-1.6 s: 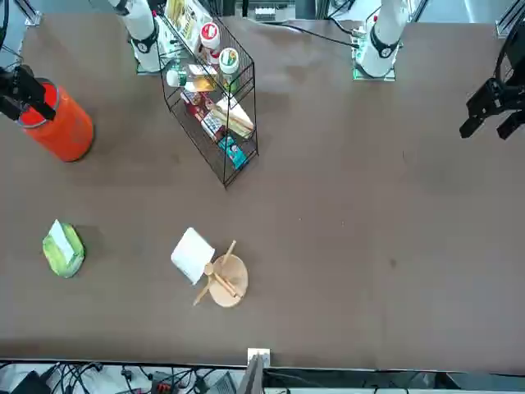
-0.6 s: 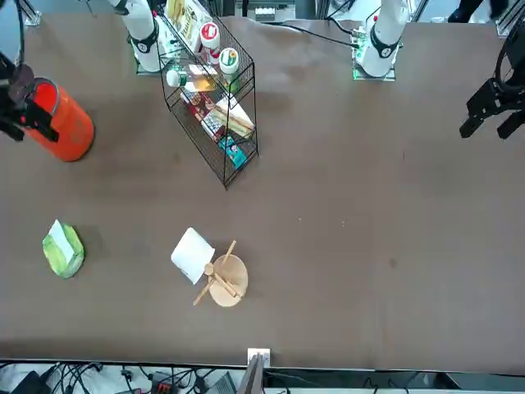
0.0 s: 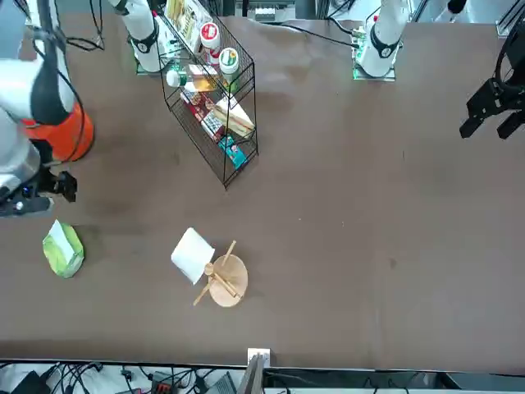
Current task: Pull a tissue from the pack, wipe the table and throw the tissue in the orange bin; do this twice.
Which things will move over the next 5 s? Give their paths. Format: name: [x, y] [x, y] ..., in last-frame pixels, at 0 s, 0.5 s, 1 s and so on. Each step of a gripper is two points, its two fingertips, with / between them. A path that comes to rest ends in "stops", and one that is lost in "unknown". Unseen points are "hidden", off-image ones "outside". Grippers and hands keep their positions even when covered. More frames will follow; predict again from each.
white tissue: [62, 239] [62, 239] [62, 241] [64, 244] [66, 247] [66, 247] [57, 241] [57, 235] [70, 199] [106, 179] [135, 171]
left gripper: [72, 200]/[48, 198] [73, 215]/[52, 218] [74, 226]/[56, 232] [75, 234]/[61, 239] [72, 239]/[66, 242] [70, 240]/[66, 241] [61, 227]/[57, 228] [55, 208]/[52, 209] [74, 179]/[73, 181] [113, 167]/[112, 170] [140, 162]/[138, 165]

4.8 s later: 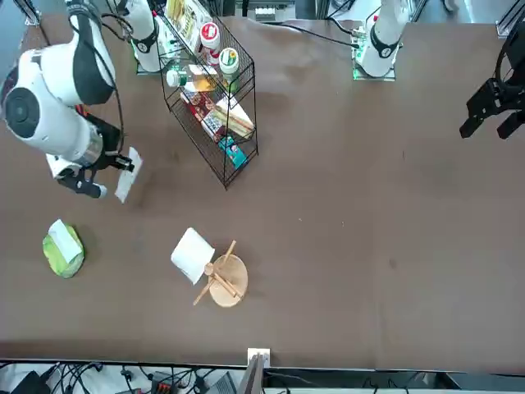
white tissue: [128, 175] [143, 168] [158, 161] [168, 155] [172, 150] [174, 152] stops
left gripper: [133, 166]/[132, 169] [146, 159]/[145, 162] [160, 151]/[158, 155] [168, 145]/[166, 148] [171, 139]/[169, 142] [176, 147]/[173, 150] [179, 155]/[177, 158] [181, 159]/[179, 163] [182, 159]/[179, 163] [181, 156]/[178, 159] [179, 153]/[177, 156]

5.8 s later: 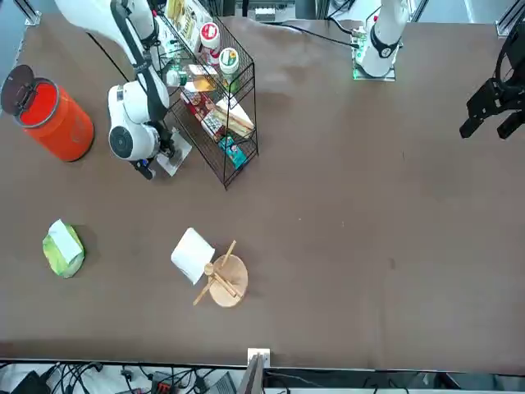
white tissue: [173, 152] [176, 156] [178, 158] [180, 161] [174, 164] [149, 154] [118, 134] [80, 105] [44, 84] [34, 86] [30, 94]
left gripper: [174, 152]/[171, 155] [176, 161]/[174, 164] [178, 170]/[176, 173] [180, 176]/[178, 179] [171, 171]/[168, 174] [142, 152]/[140, 155] [110, 127]/[107, 131] [73, 98]/[71, 102] [29, 71]/[28, 76] [19, 71]/[19, 75] [19, 77]/[18, 81]

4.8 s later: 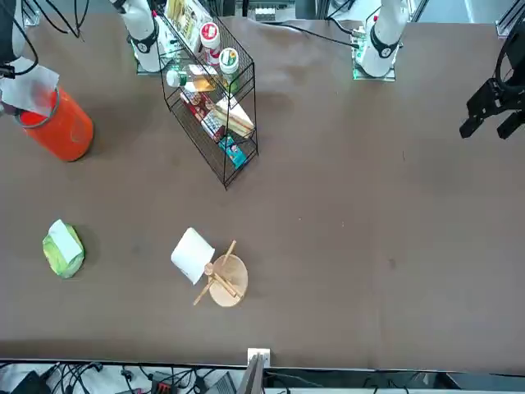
white tissue: [29, 88] [30, 99] [34, 104] hidden hidden hidden hidden hidden hidden hidden hidden
left gripper: [15, 71]/[14, 75] [23, 83]/[22, 87] [30, 96]/[30, 100] [32, 94]/[32, 107] [34, 93]/[34, 113] [38, 118]/[39, 142] [45, 171]/[47, 187] [58, 198]/[60, 211] [70, 212]/[67, 225] [72, 218]/[69, 231] [76, 224]/[71, 237]

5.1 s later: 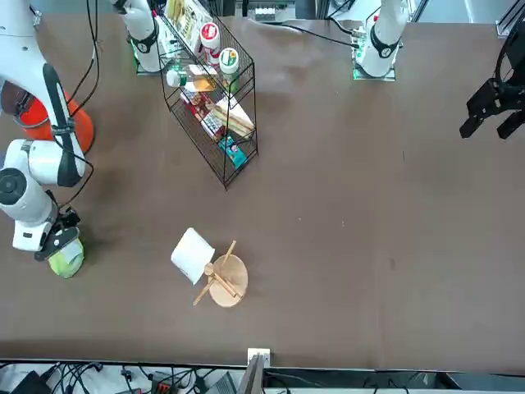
white tissue: [67, 244] [71, 245] [71, 245] [67, 245] [63, 245] [61, 238] [73, 217] [85, 197] [102, 178] [136, 163] [150, 162]
left gripper: [77, 226]/[71, 238] [77, 232]/[74, 238] [75, 233]/[73, 236] [72, 232]/[69, 235] [67, 230]/[65, 233] [66, 221]/[64, 225] [77, 205]/[75, 208] [88, 188]/[87, 191] [105, 172]/[104, 175] [139, 159]/[138, 163] [153, 156]/[152, 160]

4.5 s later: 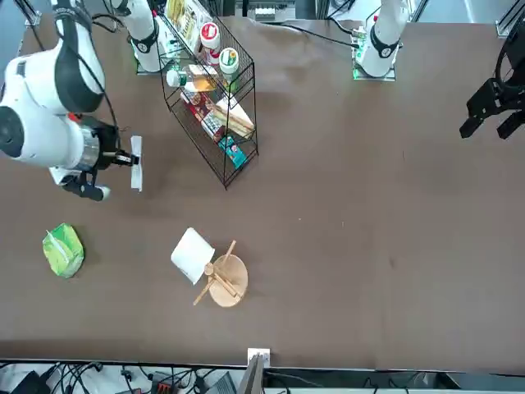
white tissue: [136, 163] [150, 162] [164, 160] [175, 159] [176, 161] [177, 162] [176, 161] [174, 160] [170, 157] [165, 153] [153, 145]
left gripper: [139, 159]/[138, 163] [153, 156]/[152, 160] [167, 153]/[165, 157] [178, 152]/[176, 155] [180, 155]/[178, 158] [179, 157]/[178, 160] [177, 158]/[176, 161] [174, 157]/[172, 160] [167, 152]/[166, 155] [161, 147]/[159, 150] [147, 139]/[145, 142]

